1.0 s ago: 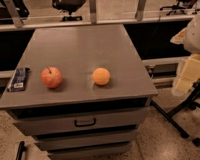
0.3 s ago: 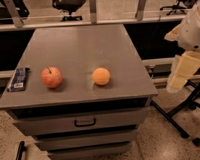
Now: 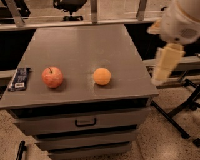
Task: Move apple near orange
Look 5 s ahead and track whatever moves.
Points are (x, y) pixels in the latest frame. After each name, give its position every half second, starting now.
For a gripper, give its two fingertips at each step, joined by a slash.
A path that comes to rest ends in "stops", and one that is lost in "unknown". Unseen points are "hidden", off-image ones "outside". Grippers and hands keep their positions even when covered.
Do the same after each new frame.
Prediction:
red apple: (52, 77) (52, 77) (52, 77) (52, 77) (52, 77) (52, 77) (52, 77) (52, 77) (51, 75) (55, 72) (68, 67)
robot gripper: (157, 83)/(148, 32) (114, 72)/(102, 26) (74, 66)/(61, 28) (51, 72)/(44, 36) (49, 78)/(45, 44) (52, 84)/(48, 50) (56, 87)/(52, 54) (54, 89)/(50, 56) (54, 86)/(51, 67) (57, 83)/(55, 66) (70, 77)/(67, 61)

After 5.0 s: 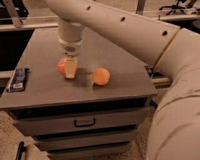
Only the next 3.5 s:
red apple: (68, 67) (77, 66) (81, 65) (81, 66) stops
robot gripper: (70, 77)/(67, 61) (80, 76)/(78, 60) (84, 75)/(82, 60) (84, 76)/(81, 59) (83, 80)/(81, 56) (84, 82)/(82, 49) (94, 75)/(92, 43) (103, 69)/(101, 38)

